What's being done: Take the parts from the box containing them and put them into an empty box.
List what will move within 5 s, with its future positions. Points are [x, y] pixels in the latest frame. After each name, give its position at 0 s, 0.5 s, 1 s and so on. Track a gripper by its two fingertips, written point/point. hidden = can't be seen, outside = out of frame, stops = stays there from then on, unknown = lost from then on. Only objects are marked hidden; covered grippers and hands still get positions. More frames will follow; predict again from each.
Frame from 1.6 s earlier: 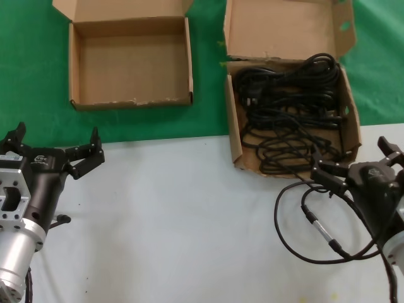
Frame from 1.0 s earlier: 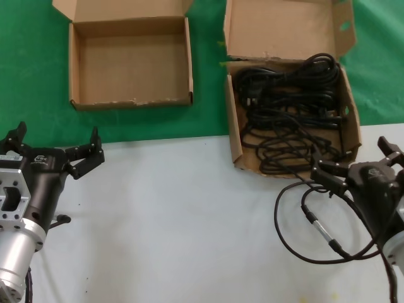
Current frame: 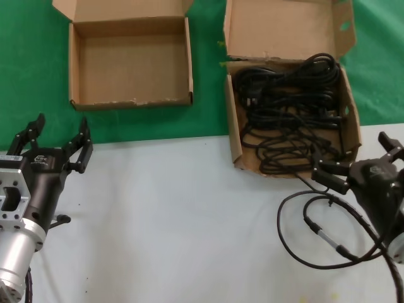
bundled black power cord: [287, 78] [287, 78] [287, 78] [287, 78] [287, 78] [287, 78] [287, 79] [287, 79] [287, 74] [252, 37] [170, 30]
robot's left gripper: [42, 117]/[83, 119] [53, 115]/[74, 116] [61, 114]/[67, 115] stops
robot's right gripper: [317, 147]/[383, 134] [311, 137]/[366, 85] [302, 132]/[317, 60] [300, 112]/[292, 46] [296, 104]/[283, 42] [292, 101]/[280, 49] [290, 92]/[281, 59] [287, 86]/[284, 72] [287, 76]/[285, 67] [254, 41]/[252, 31] [175, 33]/[173, 22]

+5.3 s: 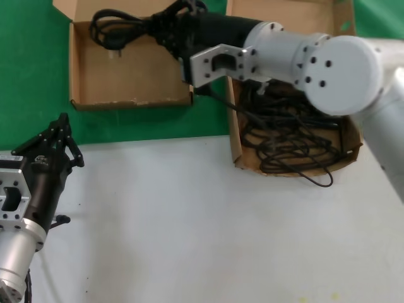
bundled black power cord: [149, 27] [151, 48] stops
robot's left gripper: [62, 114]/[66, 115] [62, 114]/[66, 115] [62, 114]/[66, 115] [62, 114]/[66, 115] [61, 114]/[66, 115] [56, 115]/[69, 116] [42, 118]/[79, 119] [28, 122]/[86, 124] [20, 126]/[90, 128] [18, 127]/[89, 129] [18, 127]/[89, 129]
robot's right gripper: [152, 32]/[150, 21] [146, 27]/[143, 11] [164, 2]/outside outside [215, 3]/outside [228, 24]/outside [248, 52]/[312, 16] [268, 81]/[333, 54] [289, 110]/[354, 92] [310, 138]/[375, 128] [314, 143]/[379, 134]

